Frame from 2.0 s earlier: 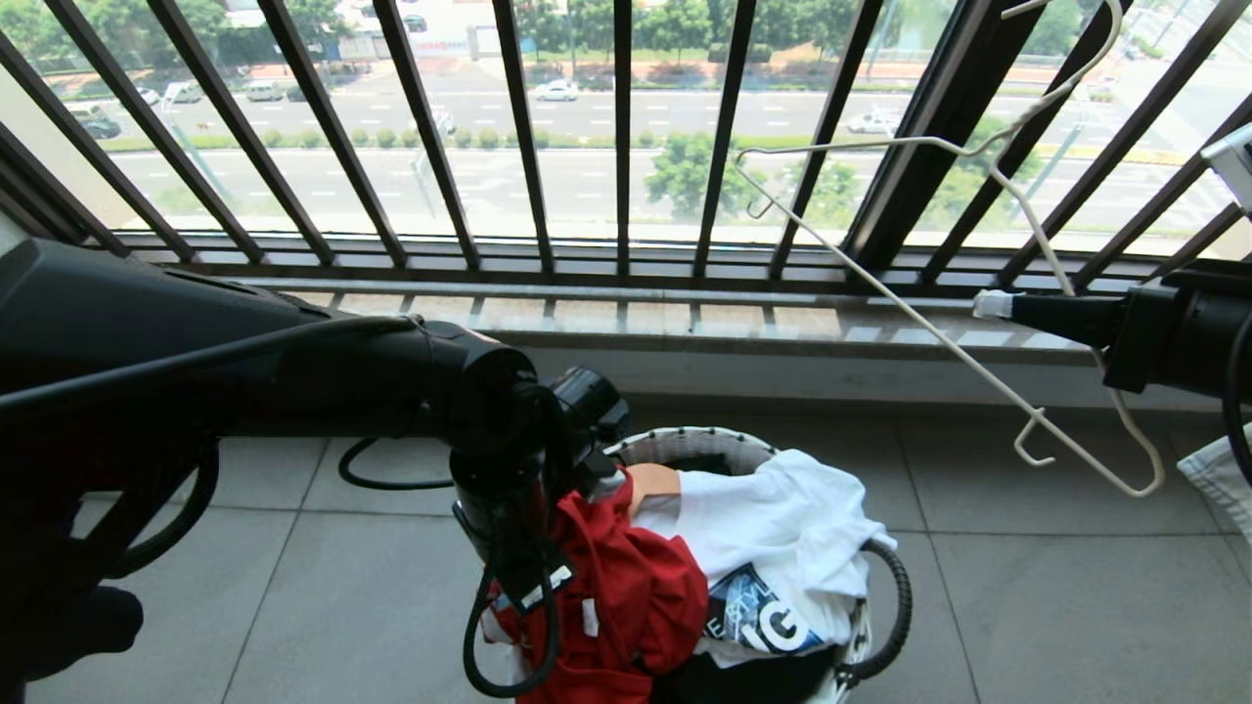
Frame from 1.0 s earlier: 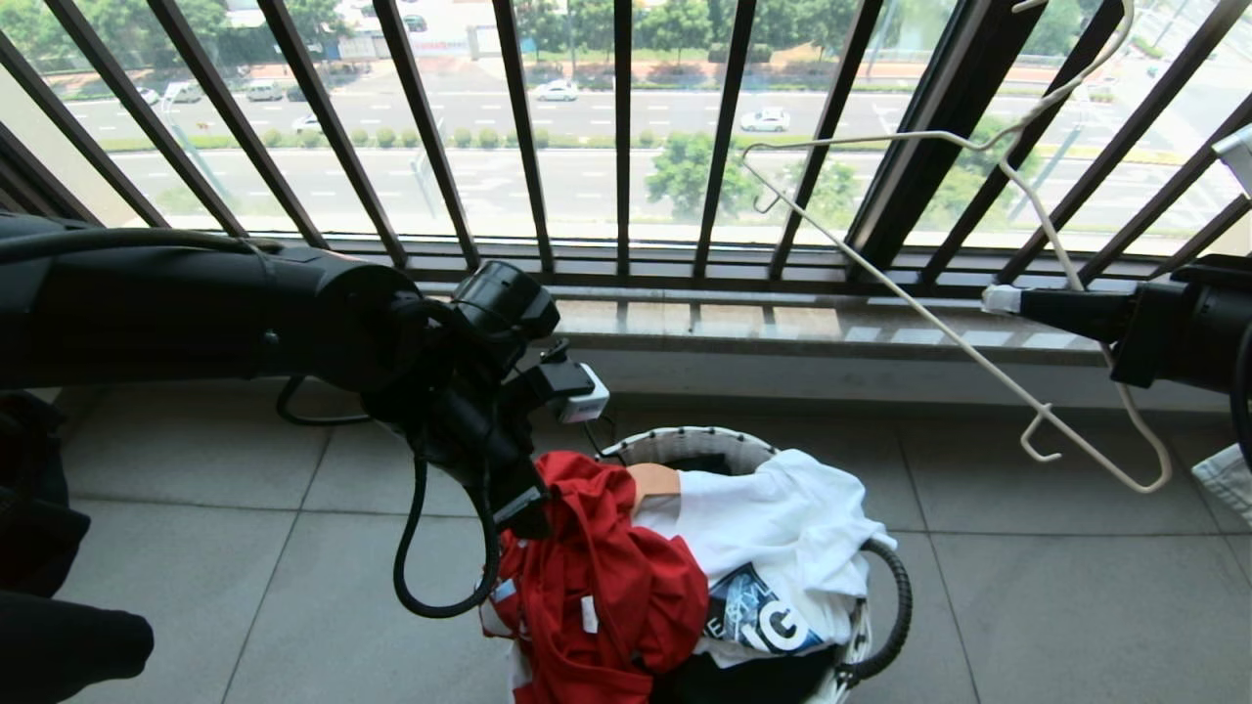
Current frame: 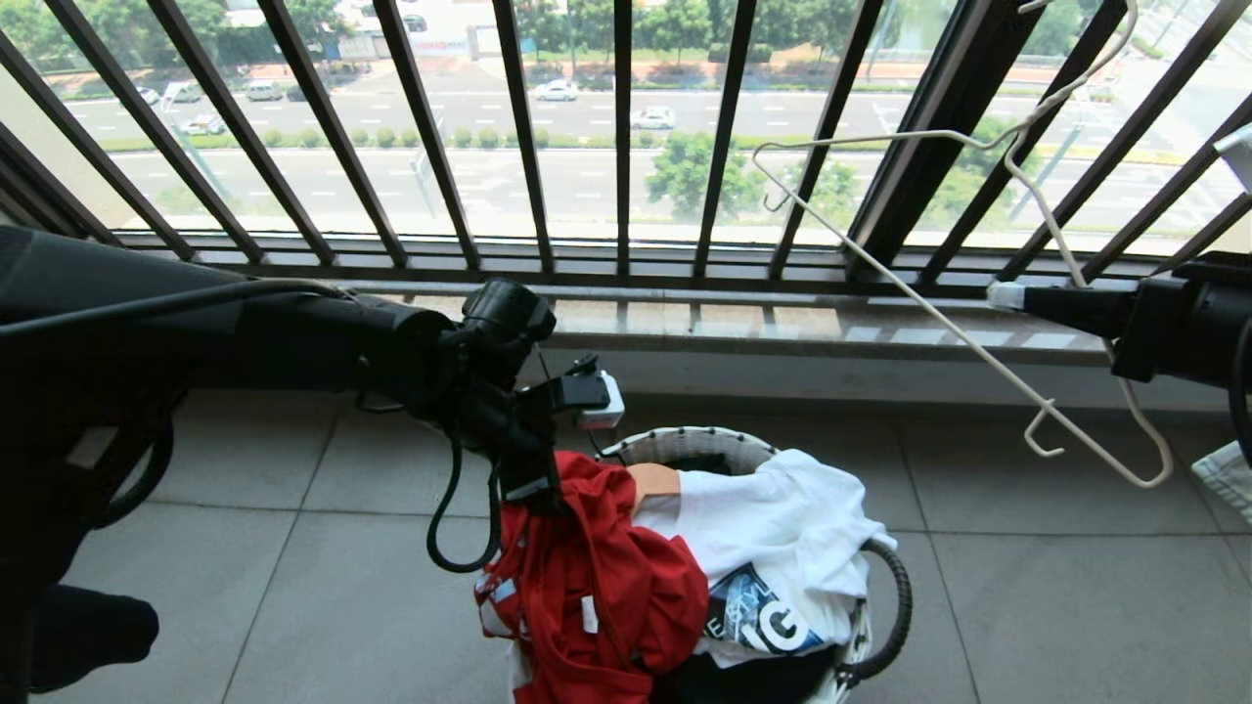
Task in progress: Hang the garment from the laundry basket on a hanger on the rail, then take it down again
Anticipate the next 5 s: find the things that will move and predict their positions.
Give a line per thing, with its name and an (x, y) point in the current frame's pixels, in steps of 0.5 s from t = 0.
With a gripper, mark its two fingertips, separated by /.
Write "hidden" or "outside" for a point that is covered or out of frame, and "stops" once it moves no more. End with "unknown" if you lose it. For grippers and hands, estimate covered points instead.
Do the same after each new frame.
robot's left gripper: (562, 429)/(580, 511) (573, 420)/(595, 499) (578, 427)/(596, 485) (589, 445)/(590, 448) (594, 438)/(596, 440) (595, 430)/(598, 431) (610, 419)/(613, 419) (609, 421)/(612, 422) (608, 414)/(611, 415) (610, 387)/(613, 388) (611, 390)/(614, 390)
robot's right gripper: (999, 292)/(1001, 291) (996, 291)/(999, 291) (995, 292)/(997, 291) (994, 292)/(997, 292) (1001, 286)/(1003, 285) (996, 300)/(998, 299) (981, 302)/(984, 302) (977, 305)/(980, 305) (990, 297)/(992, 297) (1009, 284)/(1012, 284) (1016, 281)/(1019, 281)

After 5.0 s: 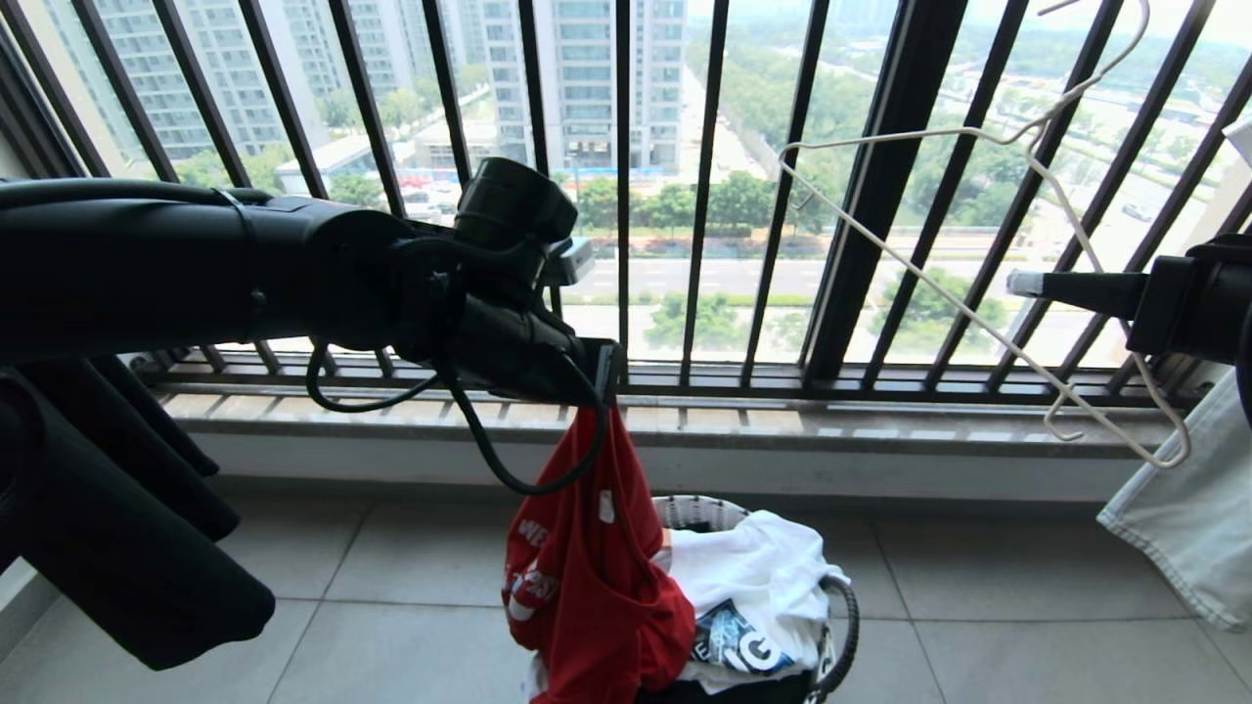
red T-shirt: (597, 571) (601, 575) (604, 577) (606, 576) (601, 562) (595, 548) stops
white wire hanger: (1002, 231) (1003, 231) (1002, 233) (1001, 247) (986, 329) (961, 436) (893, 503) (848, 454) (826, 438) (807, 422) (836, 390)
robot's left gripper: (611, 390)/(614, 390) (609, 397)/(612, 397) (609, 398)/(613, 398) (607, 400)/(610, 400) (589, 365)/(592, 366) (567, 343)/(570, 343) (562, 341)/(565, 341) (562, 338)/(565, 337) (560, 330)/(563, 330) (557, 323)/(561, 323) (557, 320)/(560, 320)
robot's right gripper: (1016, 281)/(1019, 281) (1017, 279)/(1020, 279) (1017, 280)/(1019, 280) (1015, 284)/(1017, 284) (993, 372)/(995, 370) (983, 477)/(984, 474) (952, 562)/(951, 556) (879, 499)/(880, 496) (848, 478)/(849, 476) (836, 451)/(838, 450) (857, 419)/(859, 418)

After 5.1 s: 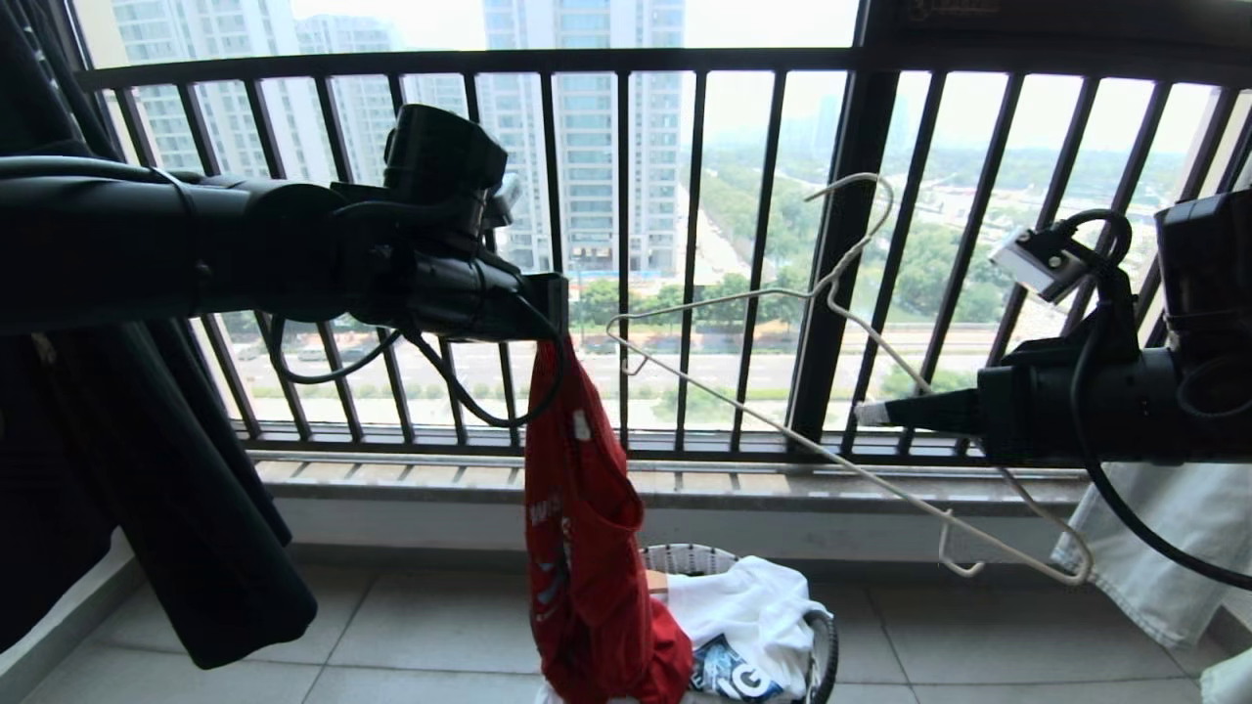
red T-shirt: (597, 540) (595, 541) (593, 541) (594, 543) (595, 544) (598, 546) (603, 549) (605, 548) (612, 550) (622, 553) (624, 543)
white wire hanger: (845, 381) (835, 410) (825, 438) (822, 447) (822, 443) (818, 440) (800, 439) (788, 435) (775, 450) (762, 449) (751, 436)
robot's left gripper: (557, 320)/(560, 319) (555, 313)/(558, 313) (556, 318)/(560, 318) (558, 322)/(561, 322) (561, 330)/(564, 330) (573, 334)/(576, 333) (591, 341)/(594, 340) (619, 355)/(623, 355) (657, 365)/(661, 365) (688, 380)/(692, 380) (701, 389)/(706, 389)
robot's right gripper: (864, 410)/(866, 410) (880, 424)/(882, 424) (849, 481)/(851, 479) (842, 488)/(844, 486) (852, 482)/(854, 480) (834, 478)/(836, 477) (817, 473)/(820, 472) (818, 457)/(820, 456) (808, 472)/(811, 471) (803, 469)/(806, 468) (802, 461)/(806, 460)

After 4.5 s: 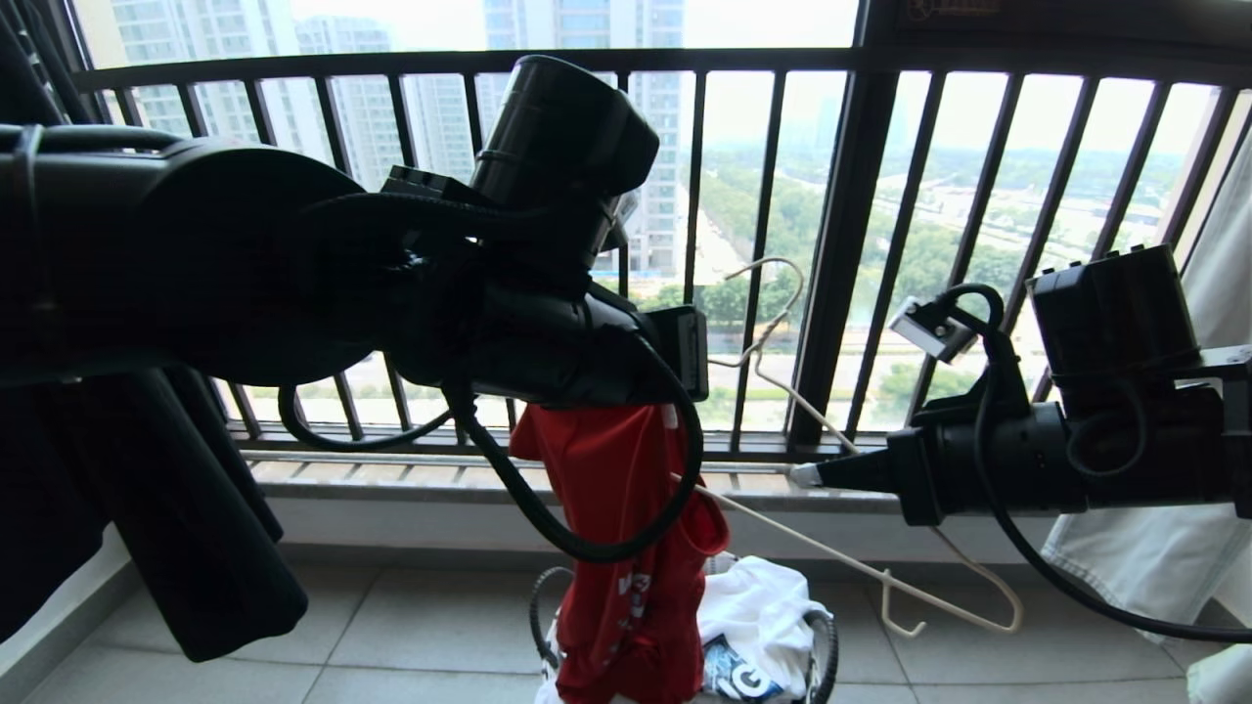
red T-shirt: (622, 553) (623, 543) (625, 533) (625, 522) (611, 491) (606, 483) (617, 489) (622, 489) (626, 479) (636, 467) (629, 474)
white wire hanger: (763, 450) (752, 437) (740, 424) (727, 410) (695, 378) (677, 365) (678, 370) (684, 360) (695, 348) (707, 337) (699, 349)
robot's left gripper: (687, 378)/(692, 378) (700, 388)/(704, 388) (714, 410)/(719, 410) (695, 326)/(699, 326) (666, 274)/(671, 275) (694, 246)/(699, 247) (726, 262)/(731, 263) (708, 267)/(752, 282) (642, 265)/(757, 311) (495, 202)/(543, 217) (445, 172)/(449, 175)
robot's right gripper: (802, 471)/(805, 470) (803, 460)/(806, 460) (787, 468)/(790, 467) (762, 447)/(765, 446) (742, 422)/(744, 421) (717, 419)/(718, 417) (714, 422)/(716, 420) (722, 411)/(724, 409) (735, 398)/(737, 396) (751, 382)/(752, 381) (748, 382)/(750, 380)

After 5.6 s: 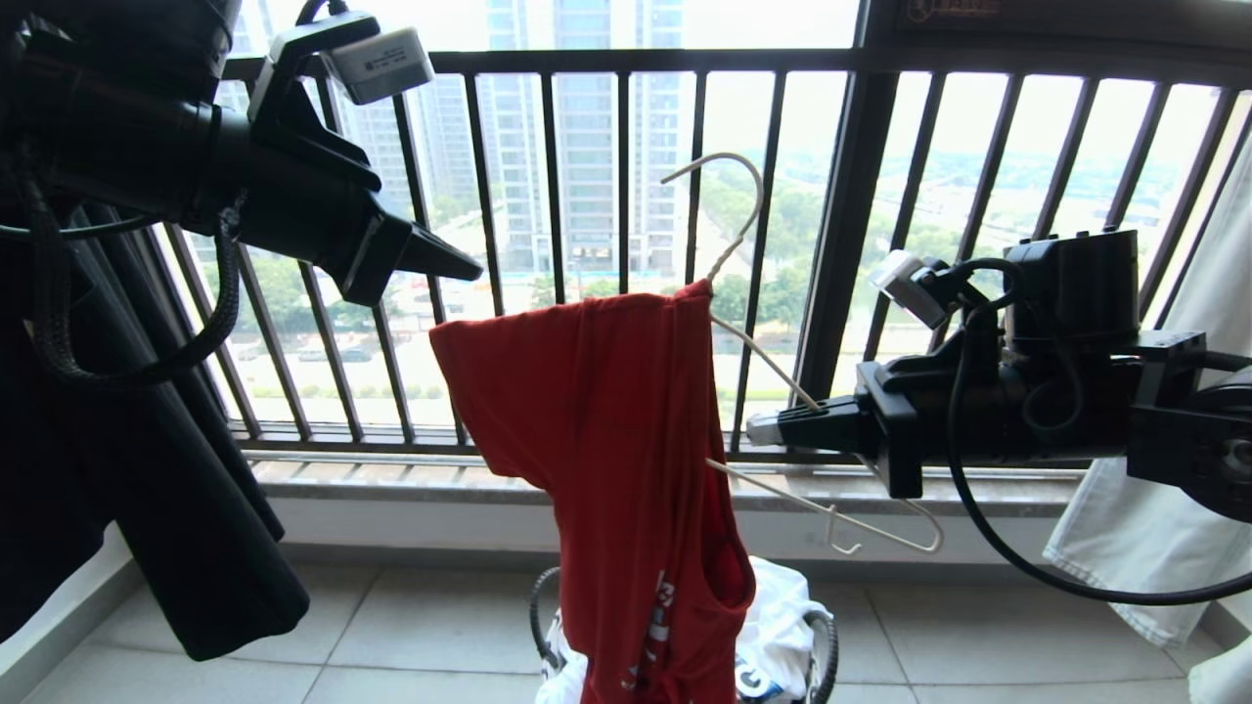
red T-shirt: (620, 483) (616, 499) (614, 507) (610, 508) (608, 506) (610, 505) (609, 503) (610, 503) (609, 503) (602, 506) (596, 508)
white wire hanger: (691, 364) (692, 388) (691, 399) (691, 398) (692, 393) (695, 390) (696, 386) (696, 385) (695, 384) (687, 390) (678, 392)
robot's left gripper: (481, 264)/(483, 266) (500, 345)/(501, 348) (516, 334)/(529, 387) (566, 305)/(595, 386) (604, 302)/(643, 388) (621, 318)/(662, 407) (641, 326)/(686, 415) (642, 331)/(687, 422) (647, 343)/(679, 409) (658, 371)/(661, 379) (657, 371)/(661, 379)
robot's right gripper: (753, 427)/(753, 424) (774, 463)/(773, 459) (778, 470)/(777, 466) (778, 476)/(777, 472) (791, 476)/(790, 471) (797, 474)/(796, 470) (800, 471)/(798, 466) (800, 468)/(798, 463) (800, 465)/(798, 460) (800, 457)/(799, 452) (801, 447)/(800, 443)

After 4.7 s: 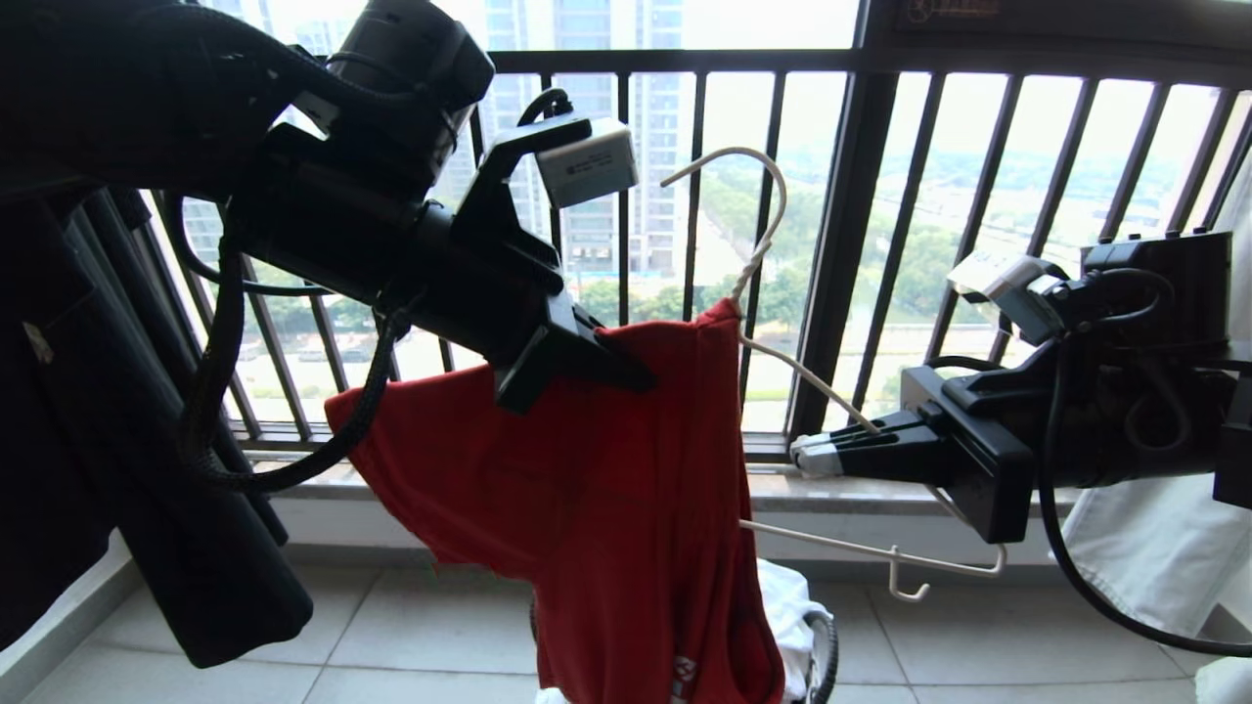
red T-shirt: (597, 508) (595, 507) (593, 506) (560, 477) (542, 460) (553, 439) (567, 426) (567, 421) (563, 418) stops
white wire hanger: (681, 395) (675, 389) (669, 383) (625, 330) (599, 295) (611, 249) (622, 233) (624, 225) (620, 217) (615, 210) (610, 205)
robot's left gripper: (657, 371)/(661, 379) (658, 372)/(661, 380) (652, 363)/(656, 371) (610, 321)/(615, 328) (590, 291)/(594, 297) (595, 254)/(600, 259) (598, 235)/(603, 240) (601, 225)/(607, 230) (600, 221)/(606, 225) stops
robot's right gripper: (801, 450)/(799, 445) (805, 454)/(797, 432) (835, 428)/(820, 377) (884, 296)/(874, 292) (943, 327)/(943, 329) (942, 511)/(943, 512) (836, 508)/(852, 515) (758, 506)/(803, 511) (727, 481)/(785, 488) (704, 455)/(767, 466) (706, 466)/(740, 470)

